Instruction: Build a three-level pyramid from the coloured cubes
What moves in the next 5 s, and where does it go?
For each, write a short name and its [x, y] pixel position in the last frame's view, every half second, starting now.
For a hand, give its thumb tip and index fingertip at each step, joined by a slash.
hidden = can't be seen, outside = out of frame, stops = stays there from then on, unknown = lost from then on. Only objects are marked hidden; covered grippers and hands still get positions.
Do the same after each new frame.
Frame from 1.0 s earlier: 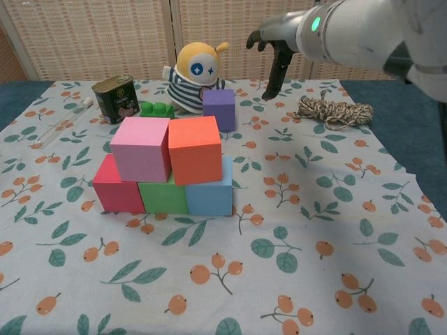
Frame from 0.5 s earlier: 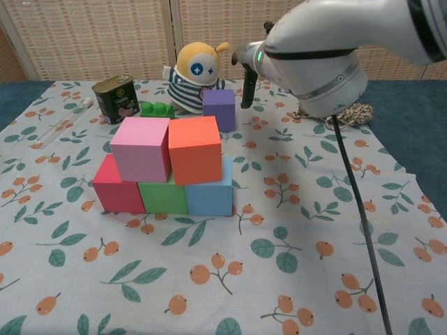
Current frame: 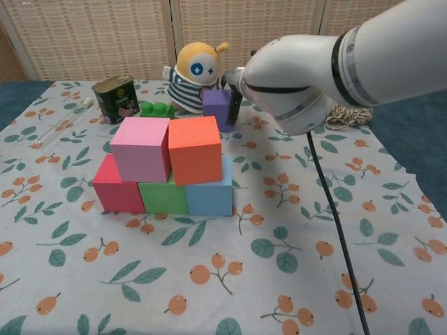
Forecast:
purple cube: [219, 110] [214, 112] [219, 115] [219, 126] [219, 126] [217, 128] [213, 107] [190, 55] [194, 47] [187, 87] [164, 105]
five-fingered robot hand: [230, 124]/[223, 86] [223, 129]/[214, 91] [246, 132]/[228, 91] [283, 125]/[257, 79] [254, 121]/[240, 78] [223, 134]/[214, 104] [210, 112]/[207, 86] [184, 55]/[188, 29] [187, 44]/[186, 15] [180, 88]/[178, 55] [157, 107]/[159, 73]

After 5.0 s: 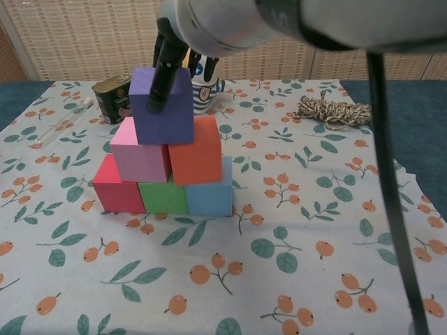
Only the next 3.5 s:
five-fingered robot hand: [155, 108]/[157, 74] [152, 107]/[156, 74] [154, 111]/[156, 77] [157, 104]/[156, 72] [160, 111]/[157, 72] [158, 117]/[155, 65] [175, 70]/[179, 11] [368, 107]/[340, 12]

